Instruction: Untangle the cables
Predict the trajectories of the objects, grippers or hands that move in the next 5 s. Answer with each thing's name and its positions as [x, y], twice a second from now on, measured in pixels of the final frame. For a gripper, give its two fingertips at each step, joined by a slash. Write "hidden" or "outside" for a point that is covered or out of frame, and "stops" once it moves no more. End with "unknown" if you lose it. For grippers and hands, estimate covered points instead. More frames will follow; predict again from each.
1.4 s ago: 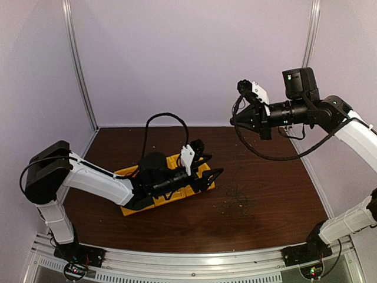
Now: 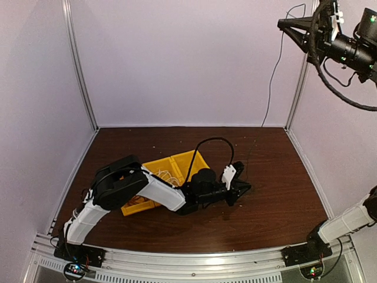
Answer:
thin black cable: [263, 115] [265, 112] [267, 109] [270, 105] [266, 108] [253, 122] [256, 123] [259, 127] [259, 125] [258, 125] [253, 132]
thin dark green cable: [240, 195] [242, 194] [244, 193] [247, 193] [248, 192] [248, 192] [248, 192] [248, 192] [248, 192] [248, 192] [244, 196]
robot's left gripper: [249, 185]/[251, 187] [243, 196]/[244, 198] [237, 196]/[242, 202] [237, 171]/[243, 182] [227, 164]/[234, 176] [249, 142]/[258, 151] [261, 155]/[262, 155] [260, 144]/[267, 150] [263, 146]/[270, 152] [267, 151]/[272, 156] [264, 157]/[264, 157]
robot's right gripper: [278, 23]/[278, 23] outside [284, 7]/[284, 7] [272, 37]/[272, 37] [266, 46]/[266, 45] [255, 62]/[255, 62] [255, 64]/[255, 64] [257, 68]/[257, 68] stops

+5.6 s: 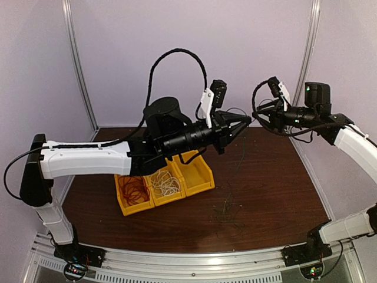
thin black cable: [237, 156] [213, 159] [209, 152] [199, 148] [198, 152] [193, 155] [192, 162] [191, 168] [193, 169] [193, 171] [191, 173]
thin dark green cable: [226, 215] [213, 219] stops
robot's left gripper: [250, 119]/[250, 119] [238, 131]/[238, 131] [229, 126]/[229, 126] [214, 116]/[214, 116] [213, 119]/[213, 119] [206, 123]/[206, 123] [204, 134]/[204, 134] [206, 147]/[206, 147] [214, 151]/[214, 151] [214, 155]/[214, 155] [199, 168]/[199, 168]
robot's right gripper: [253, 114]/[257, 109] [253, 148]/[256, 135] [254, 179]/[258, 166] [254, 176]/[259, 163] [254, 175]/[259, 163] [254, 176]/[259, 163] stops

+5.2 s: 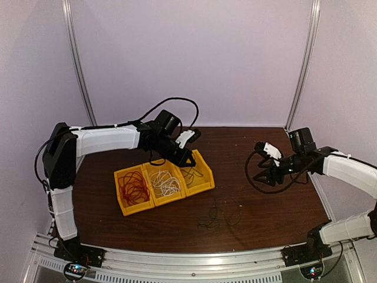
robot's left gripper: [194, 165]/[194, 165] [191, 166]/[192, 166] [194, 174]/[195, 175] [189, 171]/[193, 174] [176, 170]/[181, 174] [176, 146]/[184, 152] [183, 163]/[190, 167] [194, 154]/[202, 162] [189, 203]/[195, 210] [197, 214]/[202, 220] [199, 213]/[203, 217]
robot's right gripper: [254, 178]/[259, 166] [254, 179]/[258, 167] [254, 179]/[258, 167] [254, 180]/[258, 168] [254, 181]/[258, 168] [254, 181]/[258, 169] [254, 181]/[258, 169] [244, 196]/[246, 183] [238, 201]/[239, 189] [241, 201]/[240, 187] [232, 223]/[227, 209]

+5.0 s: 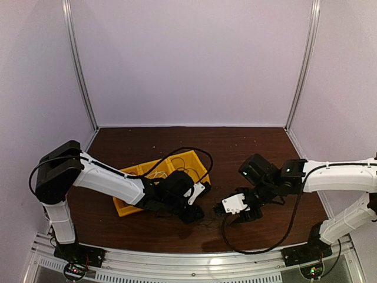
thin dark green cable: [212, 219] [212, 219] [212, 216] [210, 201] [208, 186] [211, 185] [204, 180] [187, 167] [162, 141] [146, 136] [146, 147]
thin black cable: [224, 213] [224, 214] [223, 214] [222, 205] [218, 190] [219, 191] [231, 175] [254, 145] [248, 149] [213, 162] [191, 173]
robot's left gripper: [200, 213]/[204, 217] [204, 218]/[205, 218] [207, 217]/[207, 217] [192, 184]/[198, 190] [191, 180]/[199, 188] [202, 171]/[206, 177] [205, 175]/[205, 175] [157, 160]/[157, 160] [124, 114]/[124, 114] [122, 104]/[122, 104] [131, 111]/[131, 111]
robot's right gripper: [231, 223]/[226, 209] [222, 233]/[217, 221] [217, 223]/[217, 223] [221, 189]/[221, 189] [221, 176]/[221, 176] [222, 179]/[222, 179] [229, 162]/[229, 162] [275, 130]/[275, 130] [260, 134]/[260, 134] [213, 146]/[213, 146] [189, 167]/[189, 167]

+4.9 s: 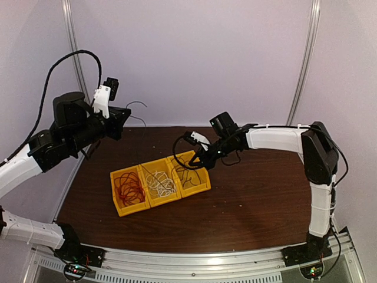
thin dark green cable: [144, 149] [158, 139] [179, 136] [185, 147] [188, 162] [189, 173] stops
robot's left gripper: [130, 111]/[130, 111] [149, 101]/[149, 101] [178, 92]/[178, 92] [185, 103]/[185, 103] [185, 134]/[185, 134] [183, 159]/[183, 159] [186, 165]/[186, 165] [188, 166]/[188, 166] [182, 154]/[188, 158] [156, 133]/[165, 139] [113, 113]/[134, 121]
robot's right gripper: [190, 165]/[190, 165] [195, 168]/[198, 161] [241, 158]/[246, 150] [253, 164]/[259, 154] [253, 165]/[258, 155] [252, 168]/[257, 158] [251, 169]/[257, 158] [251, 169]/[257, 159] [251, 170]/[257, 159] [251, 157]/[261, 143] [259, 116]/[277, 108]

